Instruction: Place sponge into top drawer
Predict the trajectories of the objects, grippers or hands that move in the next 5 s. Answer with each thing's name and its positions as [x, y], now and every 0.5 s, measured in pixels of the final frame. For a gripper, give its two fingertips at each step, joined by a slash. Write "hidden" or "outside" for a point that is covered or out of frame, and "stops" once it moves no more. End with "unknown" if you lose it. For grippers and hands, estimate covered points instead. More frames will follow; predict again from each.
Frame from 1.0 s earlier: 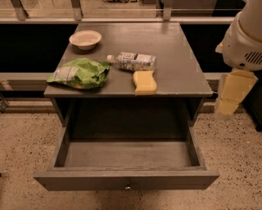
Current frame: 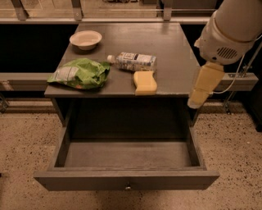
yellow sponge: [145, 83] [145, 83] [145, 83] [145, 83] [145, 83] [142, 84] [139, 85] [137, 86] [135, 102] [139, 123] [145, 135]
robot gripper with yellow fingers: [192, 106]/[195, 44] [174, 104]/[185, 51] [156, 102]/[174, 57] [148, 102]/[167, 64] [138, 103]/[154, 72] [136, 99]/[150, 76] [134, 96]/[146, 80] [136, 98]/[145, 81] [138, 117]/[142, 94] [143, 136]/[145, 115] [148, 146]/[151, 129]

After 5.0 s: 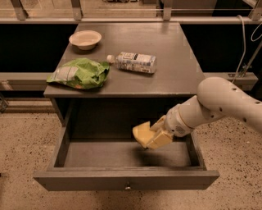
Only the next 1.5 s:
robot gripper with yellow fingers: [148, 146]/[151, 129] [145, 143]/[150, 127] [145, 141]/[150, 125] [146, 152]/[154, 118]

